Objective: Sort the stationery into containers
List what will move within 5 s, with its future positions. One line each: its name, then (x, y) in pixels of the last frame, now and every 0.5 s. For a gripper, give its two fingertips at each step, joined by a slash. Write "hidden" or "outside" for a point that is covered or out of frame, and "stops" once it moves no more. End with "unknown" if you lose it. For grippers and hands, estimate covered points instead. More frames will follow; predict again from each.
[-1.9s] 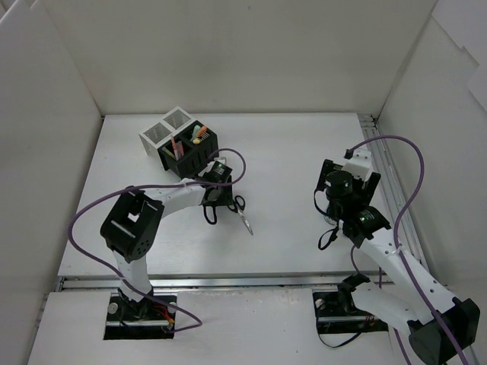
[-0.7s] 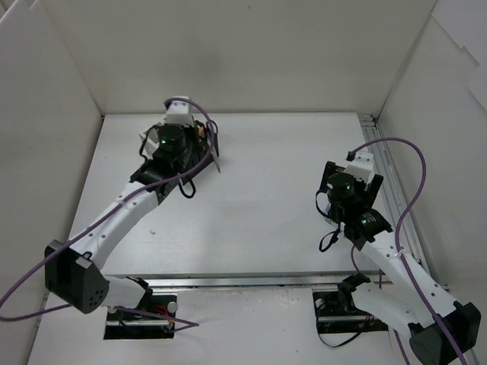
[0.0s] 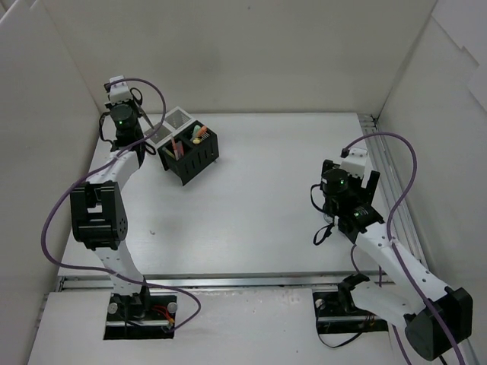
black-handled scissors: (141, 108) (155, 121) (164, 129) stops
clear tub of blue clips: (332, 214) (332, 214) (332, 214) (332, 214) (315, 209) (282, 210) (269, 209) (269, 209) (269, 209) (269, 209) (255, 196)
robot's left gripper: (124, 98)/(124, 98) (131, 113)/(133, 112) (124, 123)/(150, 116) (138, 114)/(165, 112) (160, 147)/(185, 148) (197, 162)/(218, 172) (216, 182)/(234, 194) (252, 189)/(265, 209) (259, 202)/(272, 221) (263, 199)/(275, 217) (262, 197)/(270, 209)
robot's right gripper: (337, 177)/(366, 185) (338, 181)/(366, 190) (340, 203)/(365, 217) (323, 204)/(348, 212) (314, 204)/(329, 206) (274, 208)/(287, 202) (260, 210)/(278, 199) (308, 192)/(336, 195) (335, 201)/(361, 212) (337, 203)/(363, 215) (339, 203)/(366, 215)

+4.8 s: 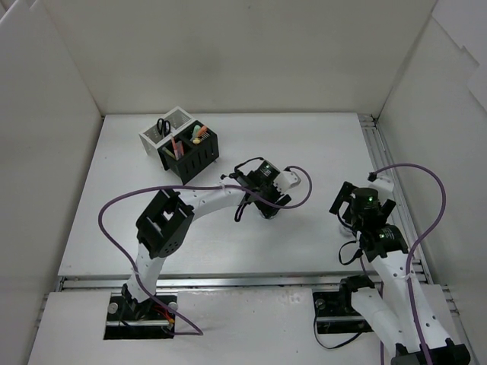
clear tub of blue clips: (269, 209) (229, 170) (189, 131) (177, 123) (177, 125) (177, 125) hidden (177, 125) stops
clear tub of purple clips: (349, 226) (349, 226) (349, 226) (349, 226) (349, 226) (348, 226) (345, 225) (338, 219) (306, 212) (260, 205) (256, 202)
robot's left gripper: (267, 201)/(275, 213) (206, 131)/(220, 138) (174, 101)/(188, 105) (171, 113)/(185, 118) (169, 114)/(190, 119) (171, 98)/(195, 104) (198, 147)/(221, 153) (202, 162)/(225, 170) (251, 189)/(256, 213) (264, 202)/(261, 227) (263, 204)/(262, 219)
robot's right gripper: (339, 203)/(365, 215) (341, 203)/(367, 215) (345, 204)/(371, 216) (346, 205)/(373, 217) (347, 206)/(374, 219) (349, 221)/(373, 237) (340, 217)/(363, 231) (338, 219)/(352, 224) (286, 203)/(298, 198) (263, 210)/(268, 197) (255, 210)/(260, 197)

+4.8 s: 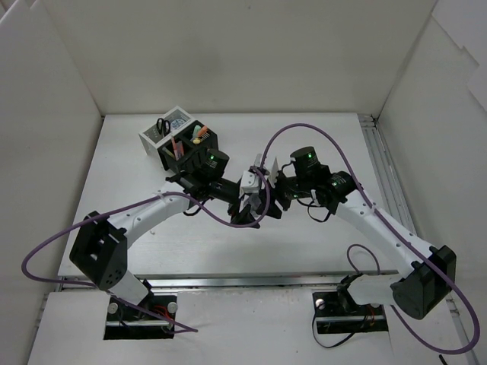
clear tub of purple clips: (256, 203) (255, 200) (255, 195) hidden (179, 109) (177, 113) (176, 117) stops
robot's left gripper: (265, 203)/(261, 227) (264, 202)/(263, 217) (256, 194)/(258, 207) (214, 146)/(224, 154) (174, 99)/(186, 103) (169, 107)/(180, 110) (172, 111)/(183, 114) (174, 109)/(185, 113) (171, 108)/(190, 115) (149, 86)/(175, 88) (153, 189)/(179, 183)
robot's right gripper: (257, 211)/(261, 198) (256, 209)/(262, 193) (267, 198)/(285, 175) (286, 182)/(312, 169) (298, 176)/(325, 168) (298, 177)/(325, 170) (298, 176)/(324, 171) (300, 175)/(326, 170) (297, 176)/(323, 171) (304, 173)/(332, 173) (327, 196)/(352, 207)

